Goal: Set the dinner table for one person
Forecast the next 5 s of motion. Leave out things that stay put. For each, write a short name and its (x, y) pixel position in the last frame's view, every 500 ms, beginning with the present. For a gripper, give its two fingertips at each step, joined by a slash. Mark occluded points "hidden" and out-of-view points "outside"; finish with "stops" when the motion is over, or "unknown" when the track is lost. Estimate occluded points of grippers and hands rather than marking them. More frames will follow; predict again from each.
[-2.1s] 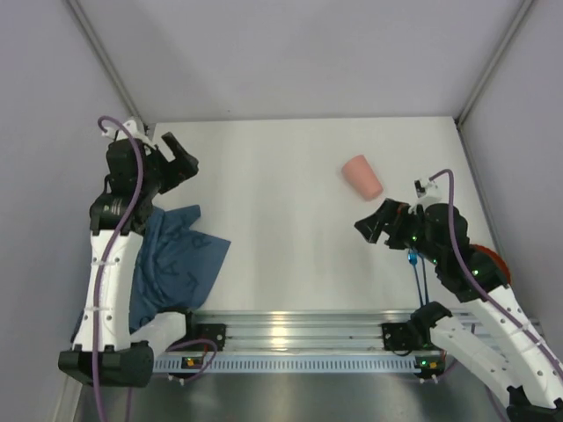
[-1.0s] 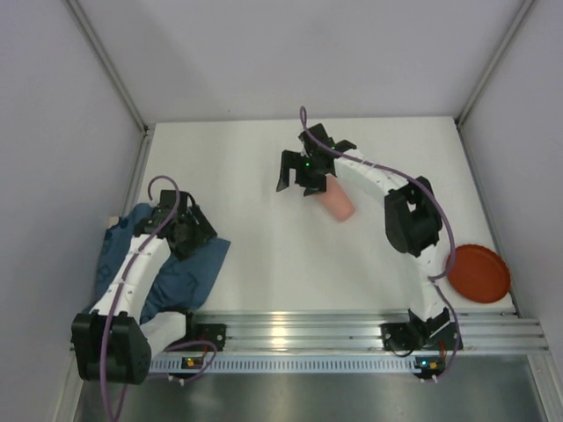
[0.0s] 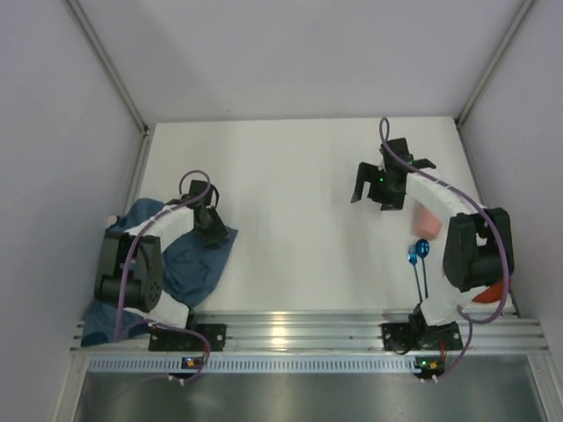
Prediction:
blue lettered placemat: (160, 266) (202, 229) (265, 231) (270, 233) (272, 230) (276, 223) (278, 218) stops
pink cup: (428, 220) (467, 239) (478, 246) (479, 246) (479, 246) (479, 246) (479, 246) (479, 246) (479, 246) (479, 246) (471, 240)
red plate: (478, 273) (486, 291) stops
robot's left gripper: (219, 247)/(228, 242) (288, 215)/(288, 215) (328, 235)/(355, 244) (219, 217)/(247, 207) (219, 235)/(244, 226) (228, 212)/(252, 203) (232, 211)/(255, 201) (236, 201)/(260, 190) (257, 214)/(283, 208) (259, 227)/(287, 225) (251, 237)/(280, 235)
robot's right gripper: (353, 201)/(381, 208) (365, 201)/(393, 209) (383, 202)/(413, 213) (327, 189)/(334, 191) (316, 203)/(316, 203) (336, 199)/(336, 199) (340, 192)/(341, 192) (425, 153)/(452, 174) (480, 220)/(504, 245) (494, 237)/(511, 266) (481, 233)/(496, 262)

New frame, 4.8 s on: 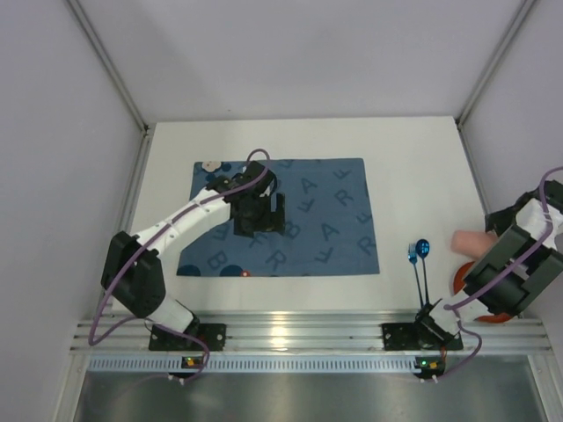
pink cup: (479, 245) (452, 229) (412, 204) (340, 220) (306, 234) (307, 237) (309, 240) (336, 216) (410, 162) (431, 150) (439, 145)
robot's left gripper: (254, 236)/(283, 234) (248, 239)/(277, 237) (245, 246)/(273, 243) (252, 243)/(280, 240) (257, 235)/(285, 232) (249, 236)/(277, 233) (234, 240)/(261, 233) stops
robot's right gripper: (489, 234)/(504, 263) (440, 220)/(457, 244) (399, 199)/(416, 213) (323, 211)/(346, 222) (307, 200)/(332, 209) (295, 203)/(317, 213) (312, 235)/(317, 238) (324, 174)/(324, 175) (418, 131)/(419, 131) (421, 141)/(425, 142) (413, 130)/(439, 141)

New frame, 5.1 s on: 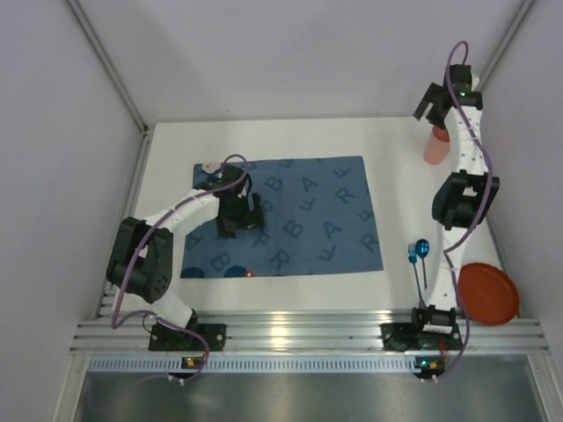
blue spoon: (424, 268) (424, 268) (424, 268) (424, 268) (424, 269) (419, 252) (404, 189) (313, 183) (334, 208) (340, 218) (341, 219)
blue fork: (416, 273) (416, 273) (416, 273) (416, 273) (403, 274) (350, 279) (343, 280) stops
robot's left gripper: (236, 236)/(262, 230) (247, 231)/(273, 226) (254, 255)/(282, 252) (246, 271)/(274, 268) (248, 272)/(276, 271) (264, 256)/(292, 255) (268, 233)/(296, 231) (221, 227)/(249, 218) (210, 241)/(240, 232) (211, 242)/(240, 232) (215, 254)/(244, 246)
robot's right gripper: (421, 120)/(448, 133) (430, 150)/(459, 170) (407, 243)/(433, 263) (416, 254)/(432, 268) (422, 258)/(427, 262) (429, 249)/(429, 249) (422, 165)/(422, 165) (311, 169)/(311, 169) (331, 196)/(332, 195) (336, 210)/(360, 203) (341, 245)/(366, 244)

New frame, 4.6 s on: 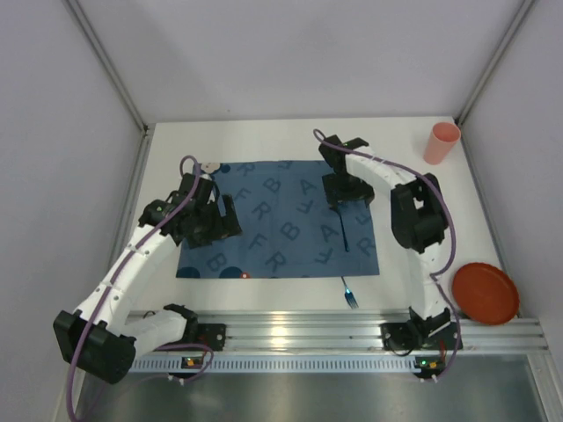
blue fork: (343, 280) (343, 280) (343, 280) (343, 280) (339, 286) (325, 297) (314, 289) (313, 283) (319, 279) (325, 274) (326, 268)
robot's left gripper: (212, 242)/(241, 233) (217, 255)/(245, 247) (217, 256)/(245, 250) (214, 261)/(242, 255) (213, 259)/(241, 254) (247, 241)/(270, 238) (290, 238)/(300, 232) (297, 256)/(311, 252) (308, 255)/(314, 250) (312, 255)/(312, 254) (303, 257)/(312, 249)
robot's right gripper: (340, 212)/(366, 206) (342, 273)/(360, 273) (334, 287)/(346, 288) (339, 282)/(346, 282) (340, 289)/(341, 289) (322, 296)/(322, 296) (322, 299)/(322, 299) (314, 288)/(314, 287) (323, 283)/(323, 283) (328, 276)/(329, 276) (329, 269)/(330, 269)

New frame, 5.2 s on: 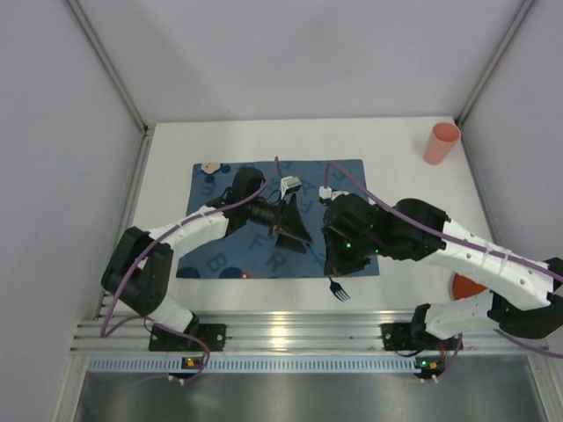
blue fork: (325, 270) (325, 268) (339, 258) (338, 246) (341, 232) (264, 205) (224, 214) (219, 226) stops
robot's left gripper: (306, 250)/(312, 241) (332, 258)/(334, 240) (325, 270)/(323, 255) (320, 289)/(321, 282) (332, 268)/(336, 265) (261, 231)/(272, 227) (188, 215)/(217, 207) (186, 230)/(214, 225) (216, 220)/(241, 217) (214, 224)/(236, 221) (217, 223)/(228, 222)
robot's right gripper: (327, 270)/(327, 270) (330, 271)/(331, 271) (341, 252)/(342, 252) (328, 225)/(328, 225) (337, 219)/(339, 218) (346, 189)/(385, 182) (340, 194)/(378, 186) (340, 193)/(377, 184) (347, 195)/(384, 188) (355, 199)/(392, 191) (362, 195)/(399, 187)

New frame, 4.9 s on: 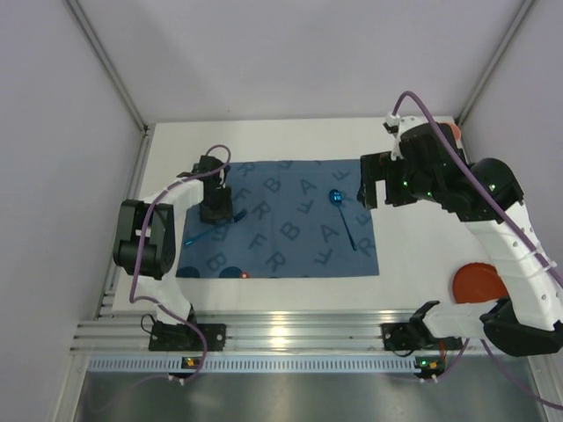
red plate: (485, 293) (485, 293) (485, 293) (485, 293) (485, 293) (485, 293) (471, 284) (368, 207) (300, 209) (280, 221) (274, 222)
blue fork: (217, 227) (220, 238) (217, 236) stops
robot's left gripper: (216, 223)/(229, 222) (221, 224)/(221, 224) (214, 221)/(215, 221) (208, 199)/(224, 195) (218, 222)/(233, 218) (217, 228)/(231, 225) (217, 229)/(230, 226) (213, 226)/(227, 222) (199, 233)/(214, 227) (195, 235)/(211, 230) (201, 235)/(215, 229)
robot's right gripper: (360, 195)/(397, 188) (363, 196)/(399, 187) (359, 197)/(395, 187) (384, 210)/(419, 216) (427, 240)/(452, 263) (448, 256)/(467, 279) (455, 269)/(456, 269) (365, 154)/(365, 155) (269, 213)/(269, 213) (228, 217)/(254, 219) (324, 117)/(350, 128)

